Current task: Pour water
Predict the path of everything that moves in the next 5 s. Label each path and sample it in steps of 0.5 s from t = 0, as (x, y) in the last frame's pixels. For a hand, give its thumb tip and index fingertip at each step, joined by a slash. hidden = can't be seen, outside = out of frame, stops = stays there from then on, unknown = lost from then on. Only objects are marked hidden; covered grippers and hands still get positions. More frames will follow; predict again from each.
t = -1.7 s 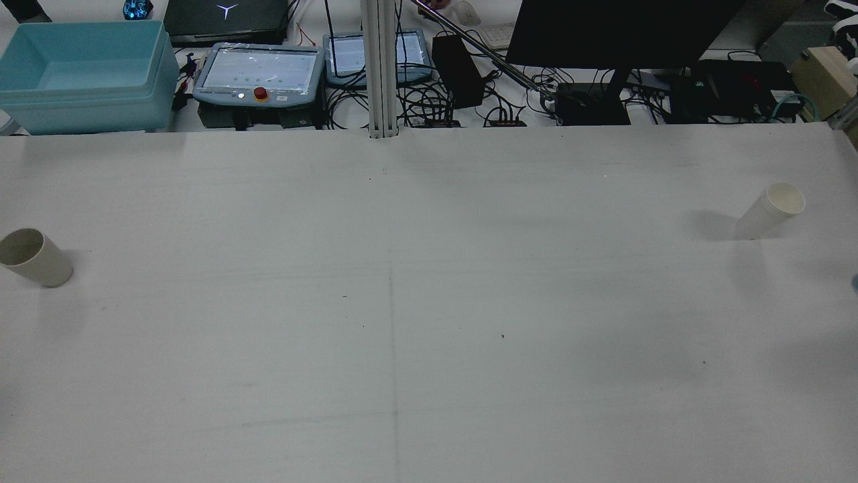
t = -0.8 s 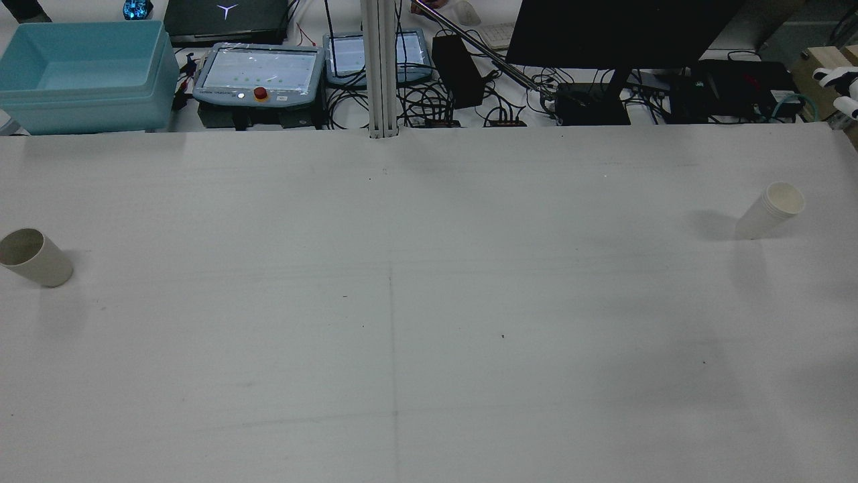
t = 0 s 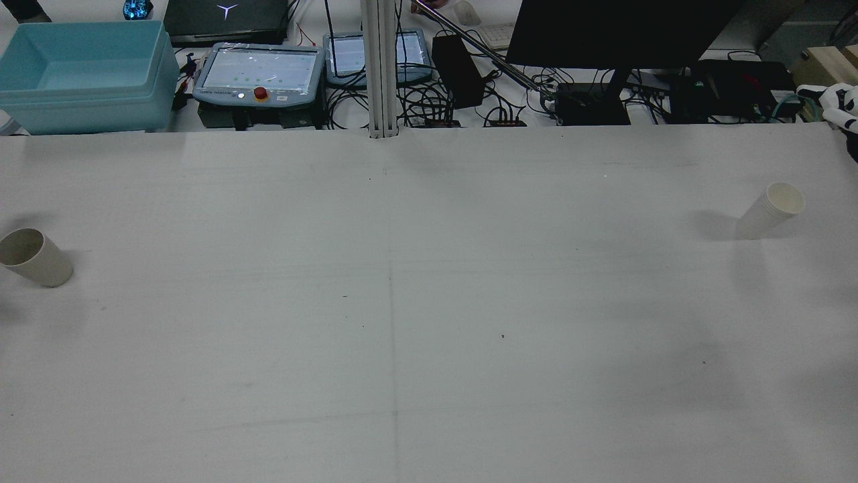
beige cup: (35, 258) (35, 258) (35, 258) (35, 258) (31, 260) (23, 262) (20, 258) (19, 252) (20, 232) (25, 199) (18, 190)
left robot hand: outside (0, 297)/(34, 186) (8, 297)/(46, 199) (20, 298)/(65, 218) (24, 301)/(68, 236) (24, 299)/(53, 248) (34, 287)/(52, 246) (32, 278)/(50, 239) (32, 256)/(50, 218) (36, 221)/(54, 185) (31, 210)/(48, 176)
right robot hand: (824, 114)/(798, 90) (832, 123)/(806, 100) (839, 129)/(811, 105) (844, 133)/(815, 107) (850, 137)/(821, 109) (855, 140)/(828, 110) (857, 140)/(833, 108) outside outside outside outside

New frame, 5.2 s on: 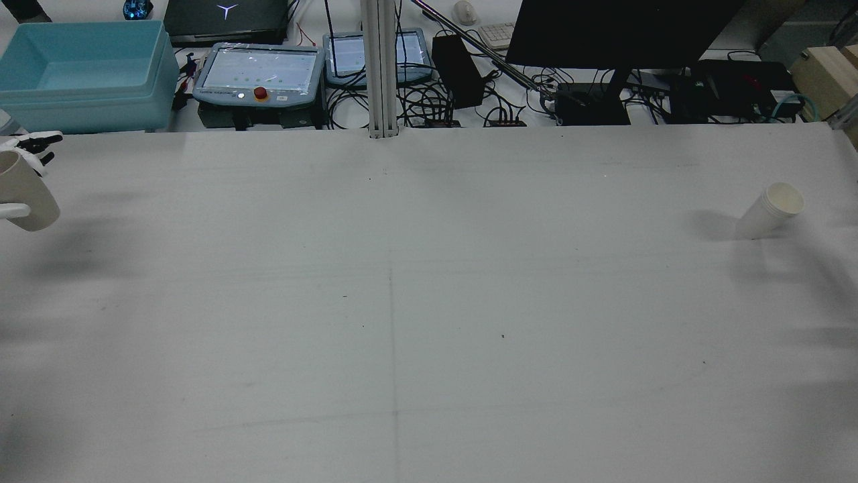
beige cup: (16, 189) (8, 187) (1, 187) (0, 189) (0, 188) (0, 191) (0, 198) (0, 209) (0, 195) (19, 162) (171, 198)
white cup: (771, 211) (771, 211) (771, 211) (771, 211) (771, 211) (768, 209) (760, 208) (754, 193) (761, 158) (755, 94) (736, 41)
left robot hand: (30, 209)/(46, 176) (30, 205)/(42, 177) (27, 204)/(38, 179) (24, 206)/(36, 181) (25, 206)/(37, 180) (24, 208)/(35, 182) (17, 214)/(29, 188) (6, 222)/(19, 195) (9, 210)/(23, 183) (47, 187)/(60, 156) (194, 228)/(210, 199)
right robot hand: outside outside (833, 227)/(814, 171) (814, 224)/(799, 170) (798, 225)/(783, 171) (778, 220)/(763, 168) (760, 220)/(740, 175) (740, 217)/(718, 187) (744, 187)/(725, 171) (734, 128)/(709, 110) (716, 71)/(696, 53)

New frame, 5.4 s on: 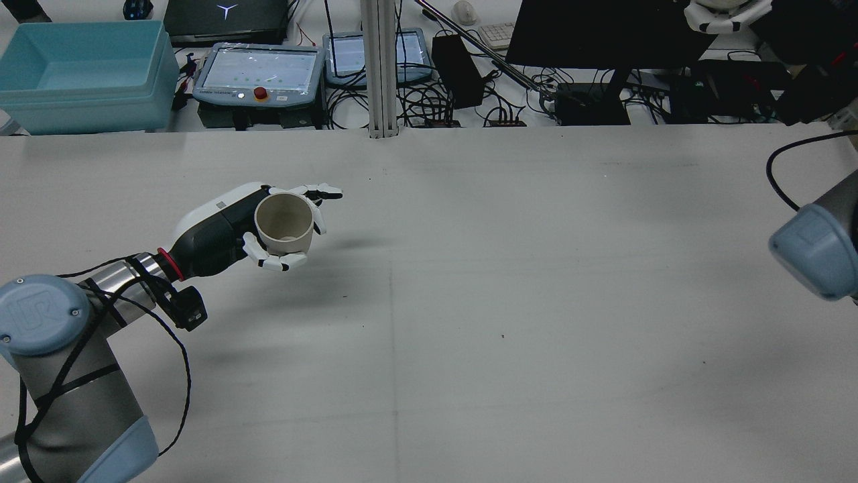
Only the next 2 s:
beige cup: (284, 224) (329, 231) (374, 238) (356, 247) (259, 232)
white cup: (721, 0) (608, 66) (494, 132) (554, 108) (690, 45)
left robot hand: (304, 259)/(323, 232) (347, 266)/(367, 240) (391, 272)/(410, 248) (373, 282)/(392, 256) (280, 262)/(297, 237)
right robot hand: (702, 28)/(686, 9) (602, 99)/(575, 57) (501, 170)/(464, 104) (562, 151)/(522, 86) (670, 98)/(648, 49)

